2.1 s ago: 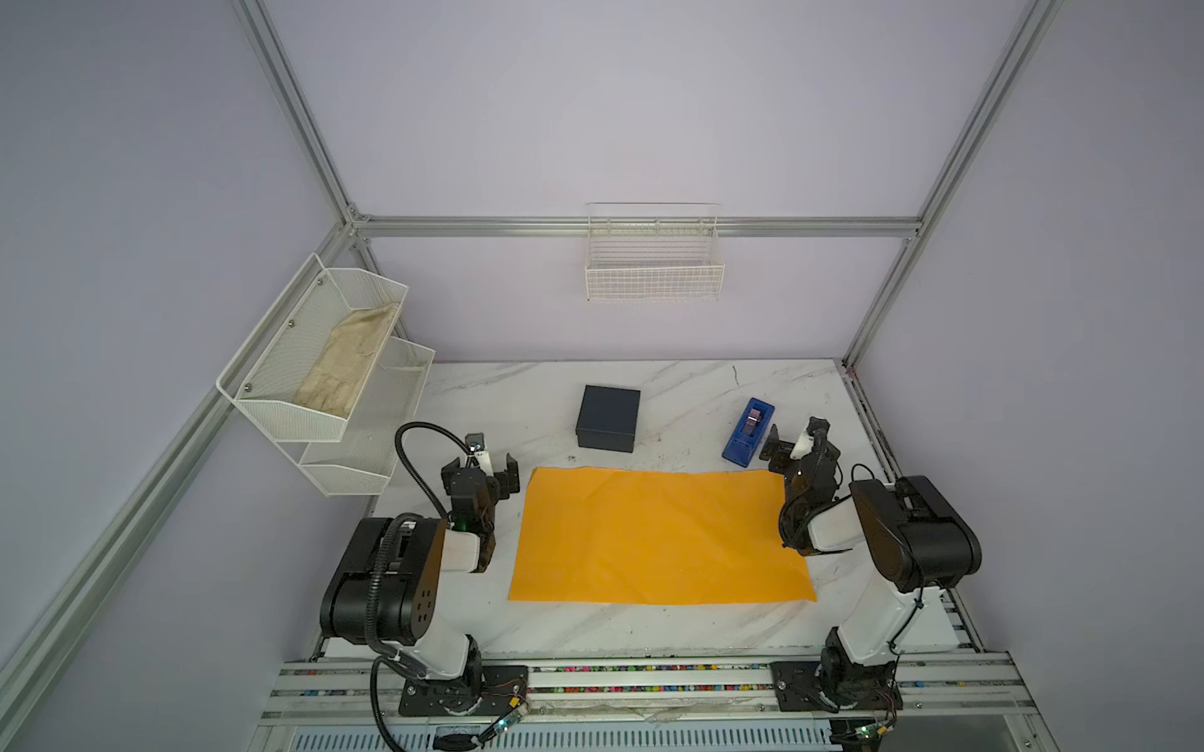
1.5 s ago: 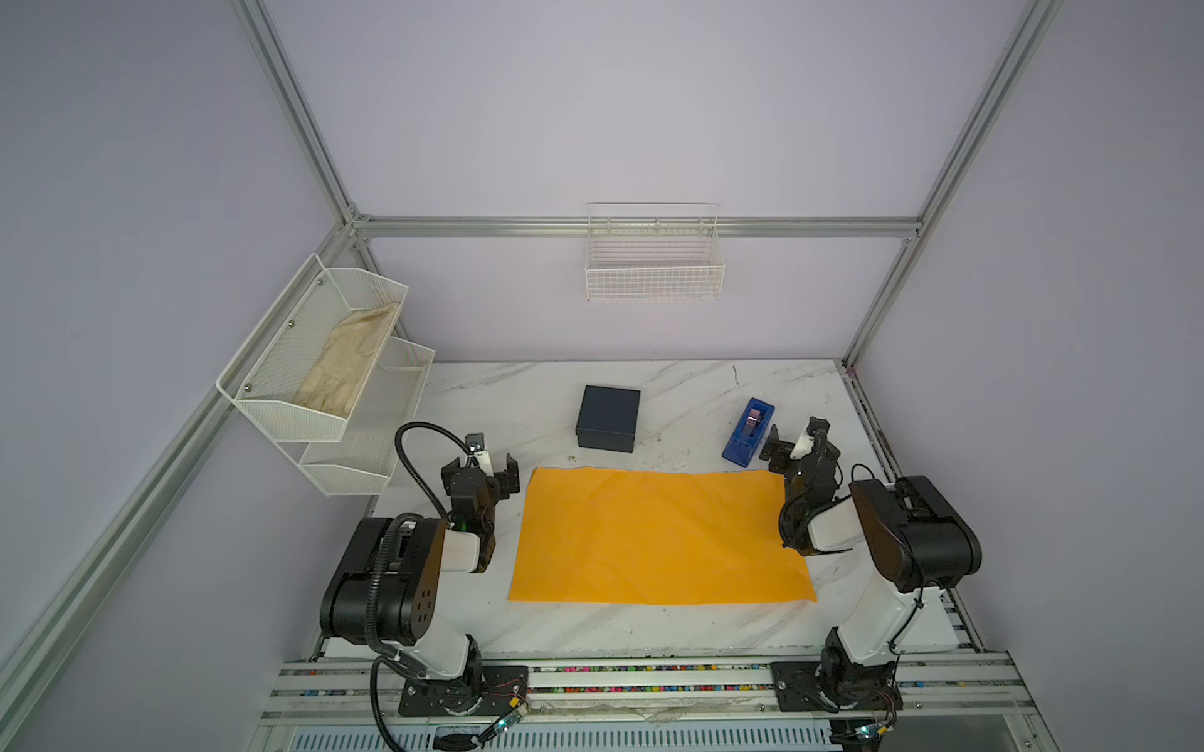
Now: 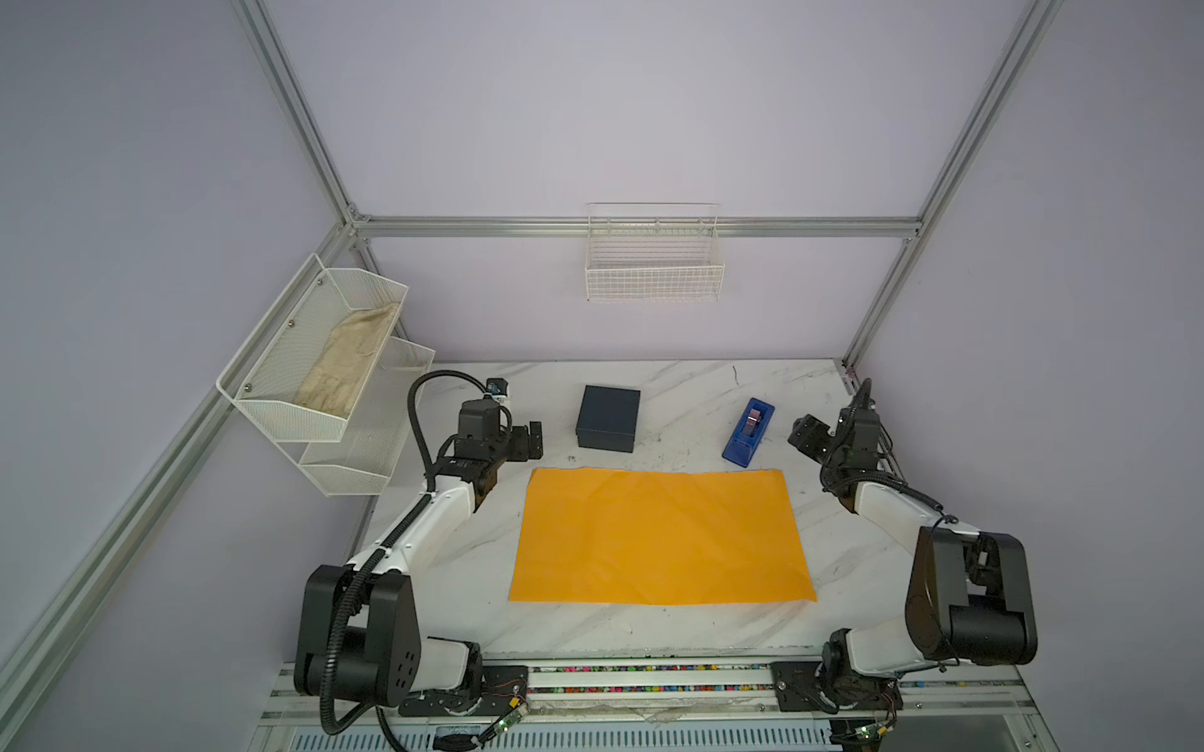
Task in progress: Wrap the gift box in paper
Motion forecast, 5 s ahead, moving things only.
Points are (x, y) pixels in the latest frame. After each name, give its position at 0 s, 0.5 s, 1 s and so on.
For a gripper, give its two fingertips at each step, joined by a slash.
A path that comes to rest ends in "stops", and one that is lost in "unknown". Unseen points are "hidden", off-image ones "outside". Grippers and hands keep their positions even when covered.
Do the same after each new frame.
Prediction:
orange wrapping paper: (660, 538) (660, 538) (636, 541) stops
robot's left gripper: (493, 427)/(539, 429) (522, 460)/(566, 468) (526, 465)/(568, 474) (539, 445)/(581, 445) (566, 399)/(599, 390) (567, 415)/(598, 402) (571, 416)/(600, 403) (583, 424)/(607, 406) (594, 414)/(612, 394) (598, 411)/(613, 395) (589, 424)/(605, 408)
robot's right gripper: (796, 422)/(826, 440) (780, 482)/(808, 504) (746, 491)/(770, 511) (734, 445)/(758, 463) (655, 410)/(674, 424) (632, 412)/(641, 419) (639, 413)/(645, 417) (643, 413)/(648, 417) (646, 413)/(650, 417) (650, 423)/(655, 427) (670, 403)/(675, 407)

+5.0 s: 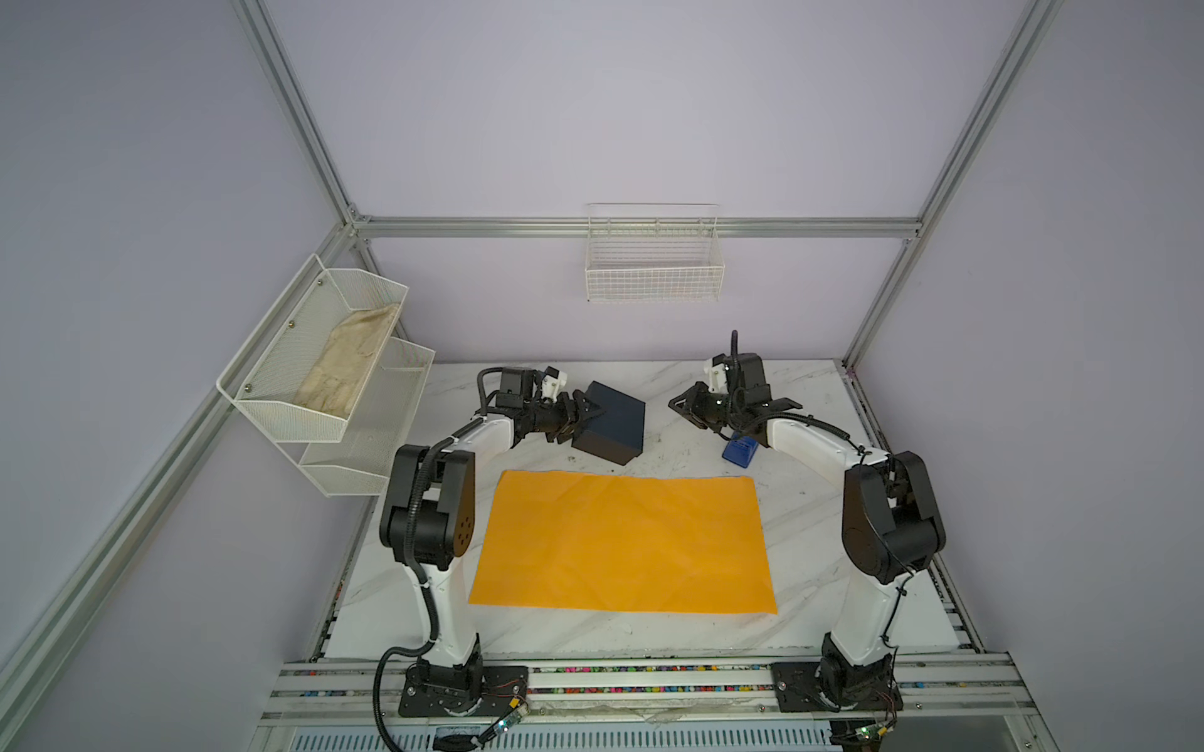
dark navy gift box: (609, 423) (626, 485) (627, 514) (622, 523) (616, 528) (613, 532) (619, 532) stops
robot's left gripper: (589, 424)/(605, 408) (604, 486)/(623, 470) (604, 515)/(625, 498) (578, 539)/(613, 520) (576, 523)/(611, 506) (582, 524)/(615, 506) (590, 525)/(622, 507) (590, 520)/(622, 503) (591, 523)/(622, 506) (584, 536)/(618, 520) (586, 537)/(615, 524)
robot's right gripper: (670, 403)/(675, 407) (689, 424)/(696, 428) (697, 440)/(703, 445) (691, 445)/(702, 451) (643, 494)/(662, 503) (626, 529)/(644, 538) (633, 527)/(653, 534) stops

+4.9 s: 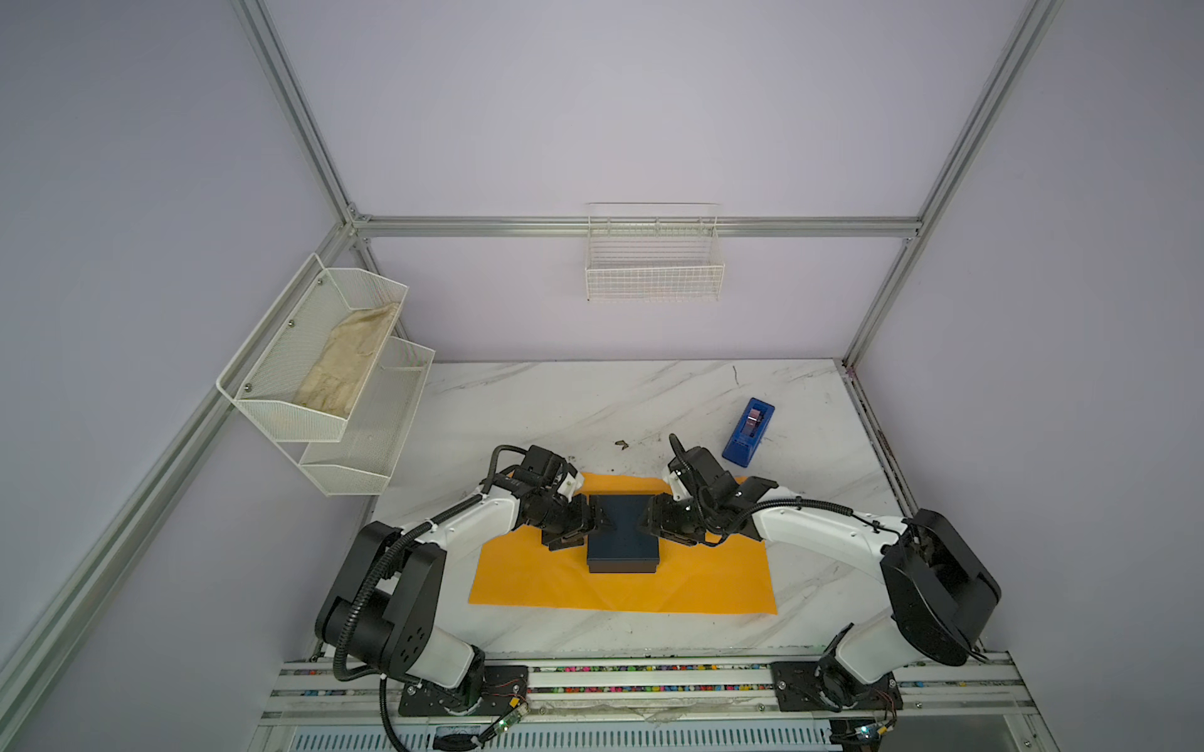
robot's right gripper: (636, 526)/(657, 533) (637, 526)/(656, 533) (656, 511)/(674, 519) (747, 508)/(765, 527) (742, 525)/(761, 544) (731, 516)/(746, 531) (748, 511)/(768, 526) (732, 520)/(746, 532) (735, 525)/(746, 535) (740, 538)/(754, 553) (745, 542)/(746, 543)

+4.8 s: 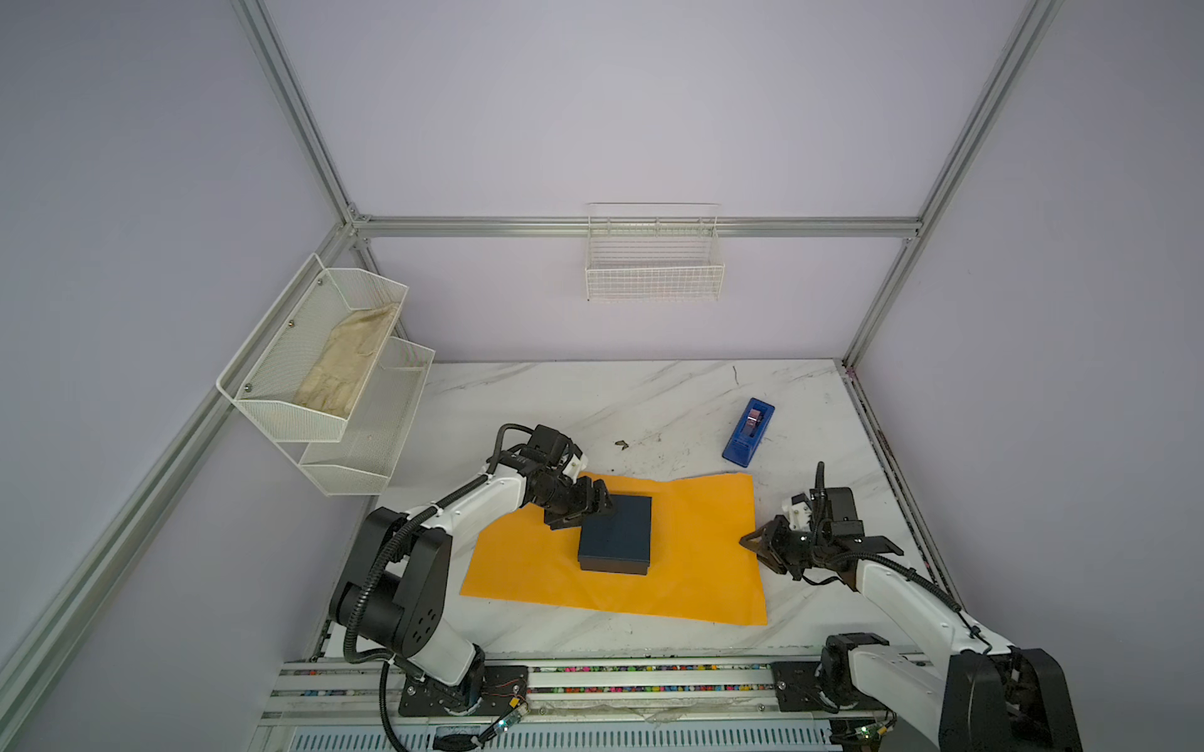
orange wrapping paper: (617, 545) (626, 539) (618, 537) (594, 537) stops
robot's left gripper: (585, 521)/(616, 511) (584, 514)/(615, 504) (585, 499)/(616, 490) (604, 479)/(631, 468) (614, 483)/(630, 476) (616, 480)/(617, 480) (604, 479)/(605, 478) (600, 484)/(601, 483) (588, 487)/(601, 482) (586, 526)/(598, 519) (606, 517)/(606, 516)
robot's right gripper: (742, 541)/(749, 549) (751, 508)/(752, 508) (716, 493)/(717, 494) (641, 504)/(642, 504) (628, 507)/(629, 507) (622, 505)/(631, 509) (629, 491)/(642, 497) (627, 519)/(632, 521) stops

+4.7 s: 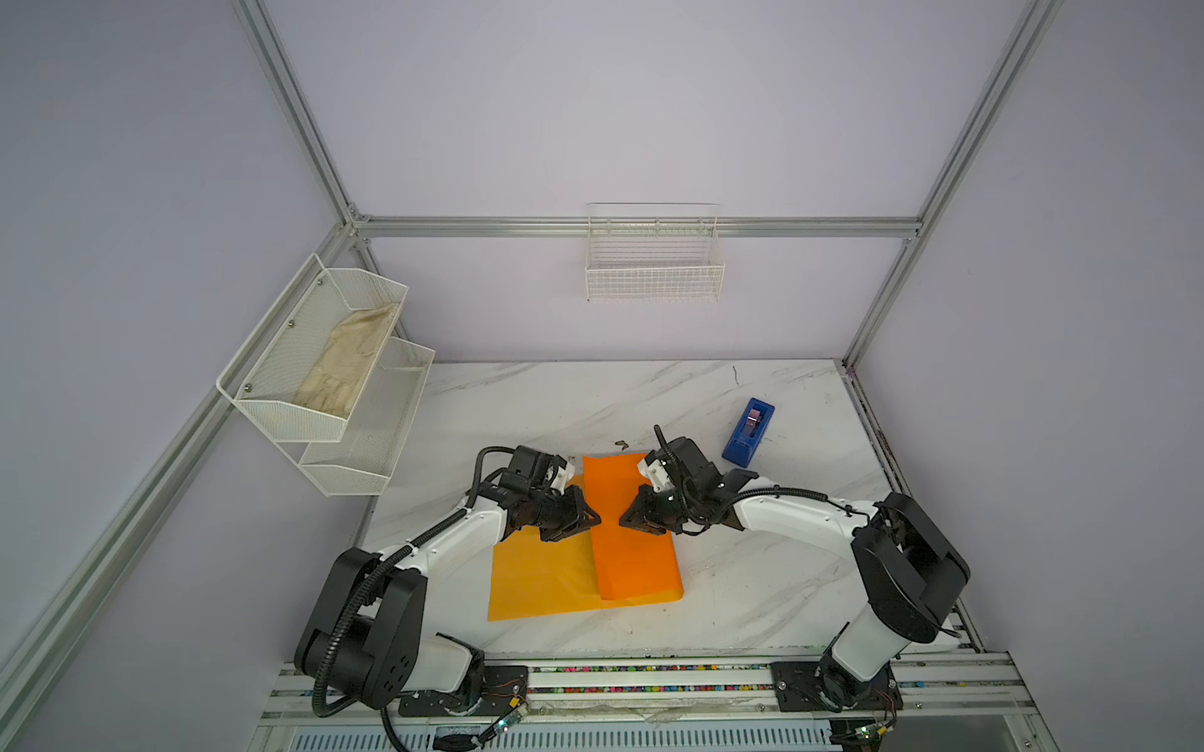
orange wrapping paper: (589, 536) (596, 530) (604, 525) (604, 525) (604, 525) (604, 524) (604, 523) (605, 521) (606, 521) (620, 518) (638, 514)
robot's left gripper: (596, 522)/(600, 519) (614, 510)/(615, 509) (613, 504)/(613, 503) (611, 504)/(612, 504) (579, 515)/(590, 510) (510, 526)/(535, 512) (527, 527)/(549, 514) (532, 511)/(554, 500) (537, 511)/(544, 508) (557, 499)/(558, 498) (603, 477)/(603, 477)
robot's right gripper: (620, 523)/(624, 524) (629, 512)/(633, 514) (655, 489)/(659, 492) (639, 505)/(643, 508) stops

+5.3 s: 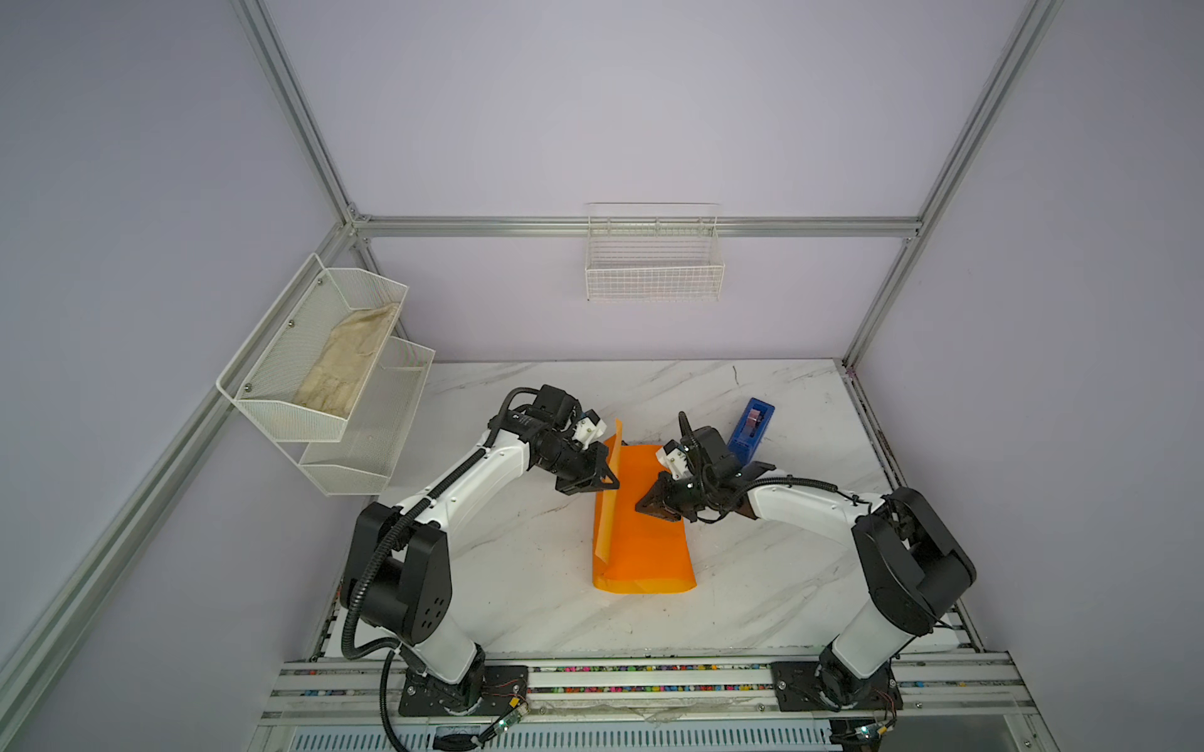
robot's left gripper: (617, 485)/(618, 485) (618, 498)/(619, 497) (624, 492)/(625, 491) (634, 488)/(635, 488) (633, 504)/(633, 504) (632, 504)/(633, 504) (632, 505)/(633, 504) (629, 501)/(630, 501) (637, 502)/(638, 502) (649, 509)/(650, 509) (654, 509)/(655, 509)
robot's right gripper: (637, 508)/(640, 510) (635, 508)/(638, 509) (635, 508)/(638, 509) (635, 508)/(638, 509) (635, 508)/(638, 509) (652, 495)/(659, 499) (669, 506)/(683, 513) (659, 510)/(670, 515) (655, 510)/(666, 516) (660, 510)/(672, 517) (673, 509)/(689, 520)

